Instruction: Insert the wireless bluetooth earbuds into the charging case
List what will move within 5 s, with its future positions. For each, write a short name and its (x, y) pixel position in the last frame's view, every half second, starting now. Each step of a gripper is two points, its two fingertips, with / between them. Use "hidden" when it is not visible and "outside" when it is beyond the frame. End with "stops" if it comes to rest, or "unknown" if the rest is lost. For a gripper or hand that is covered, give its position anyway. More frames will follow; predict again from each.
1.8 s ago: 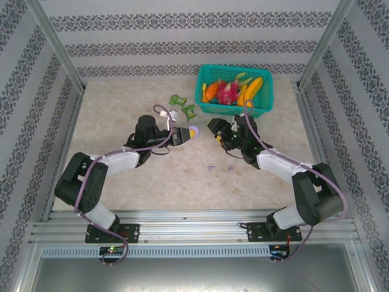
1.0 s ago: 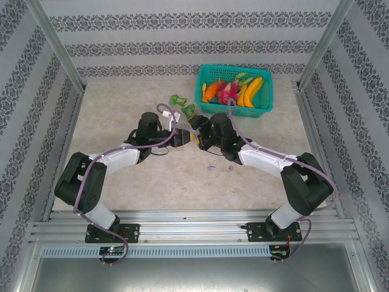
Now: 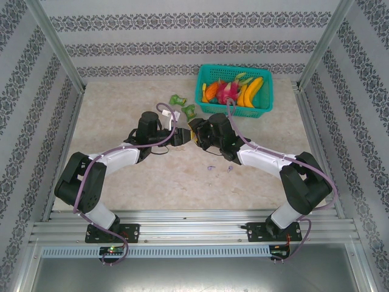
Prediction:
robot's right gripper: (189, 125)/(192, 134) (189, 125)/(192, 134) (189, 125)/(192, 133) (190, 125)/(192, 134) (190, 124)/(193, 133) (212, 115)/(217, 127) (199, 129)/(207, 131) (196, 134)/(204, 136) (198, 131)/(205, 134) (202, 131)/(209, 134) (202, 128)/(209, 130)

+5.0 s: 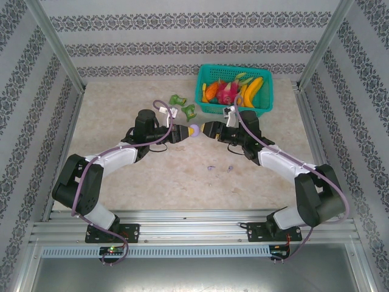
lilac earbud charging case: (194, 130) (193, 130) (193, 129) (193, 128) (194, 128) (194, 127) (194, 127) (193, 125) (194, 123) (194, 118) (195, 114)
robot's left gripper: (191, 131)/(192, 131) (191, 131)/(192, 131) (191, 130)/(192, 131) (191, 129)/(193, 129) (192, 127)/(193, 128) (192, 128)/(193, 128) (192, 128)/(194, 128) (192, 126)/(194, 126) (192, 126)/(197, 127) (181, 106)/(195, 111) (165, 105)/(183, 115)
robot's right gripper: (202, 128)/(208, 130) (196, 131)/(203, 134) (198, 132)/(205, 135) (202, 129)/(207, 132) (200, 131)/(205, 133) (198, 129)/(203, 131) (198, 130)/(201, 131) (197, 127)/(198, 128) (198, 127)/(198, 127) (199, 121)/(199, 121) (203, 116)/(203, 116)

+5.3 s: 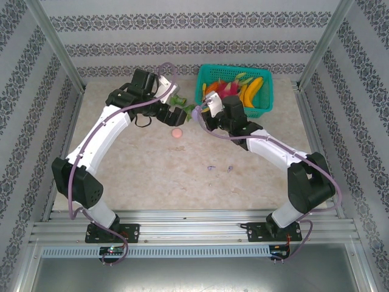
lilac earbud charging case: (196, 114) (195, 118) (195, 121) (194, 123) (194, 122) (195, 120) (196, 120) (196, 123) (197, 128) (197, 132) (190, 139)
robot's left gripper: (167, 107)/(184, 117) (177, 120)/(188, 129) (181, 120)/(190, 127) (186, 121)/(193, 126) (191, 124)/(195, 127) (193, 125)/(196, 127) (193, 125)/(196, 127) (194, 125)/(196, 127) (195, 130)/(197, 131) (194, 137)/(196, 139) (188, 142)/(190, 144)
robot's right gripper: (203, 112)/(203, 112) (202, 117)/(202, 117) (200, 121)/(200, 121) (199, 122)/(199, 122) (199, 122)/(199, 122) (201, 120)/(201, 120) (200, 121)/(201, 121) (201, 121)/(201, 121) (213, 115)/(222, 111) (230, 122)/(240, 123) (214, 152)/(224, 154)

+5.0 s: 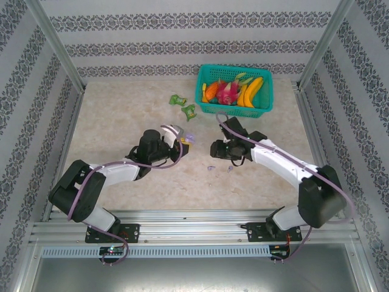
lilac earbud charging case: (190, 139) (185, 135) (184, 133) (186, 134) (187, 130) (185, 127) (183, 126) stops
robot's left gripper: (188, 142)/(191, 144) (183, 138)/(185, 140) (183, 136)/(185, 139) (185, 138)/(187, 140) (187, 134)/(189, 137) (183, 130)/(186, 133) (182, 130)/(184, 132) stops
robot's right gripper: (215, 152)/(224, 153) (208, 160)/(217, 160) (205, 159)/(214, 160) (211, 132)/(219, 134) (207, 138)/(215, 140) (205, 156)/(212, 158) (208, 163)/(216, 164) (203, 171)/(211, 172) (209, 168)/(218, 169) (205, 164)/(214, 167) (197, 159)/(206, 160)

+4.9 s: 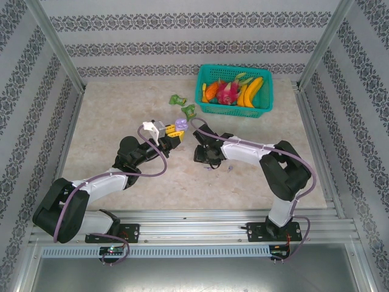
robot's right gripper: (199, 158)/(208, 160) (196, 162)/(205, 163) (196, 166)/(205, 166) (198, 168)/(207, 168) (199, 167)/(208, 168) (202, 176)/(212, 178) (202, 176)/(213, 178) (202, 171)/(212, 173) (201, 162)/(211, 164) (204, 165)/(213, 166) (205, 168)/(213, 167)

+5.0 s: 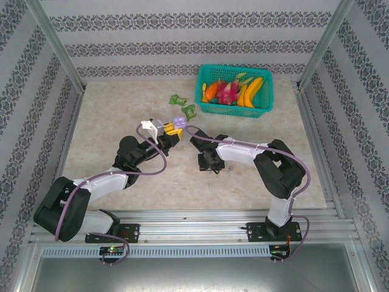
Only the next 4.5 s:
lilac earbud charging case: (179, 123) (179, 123) (179, 123) (180, 123) (183, 120) (186, 116) (188, 113) (190, 110) stops
robot's left gripper: (179, 127)/(181, 129) (179, 126)/(181, 129) (179, 126)/(181, 129) (179, 127)/(181, 129) (182, 125)/(184, 128) (189, 118)/(191, 121) (191, 114)/(193, 118) (192, 112)/(194, 115) stops
robot's right gripper: (205, 168)/(213, 167) (206, 168)/(212, 168) (207, 168)/(210, 168) (211, 164)/(214, 164) (223, 139)/(226, 139) (219, 100)/(222, 100) (203, 96)/(206, 96) (195, 103)/(198, 102) (193, 104)/(195, 103) (192, 106)/(194, 106)

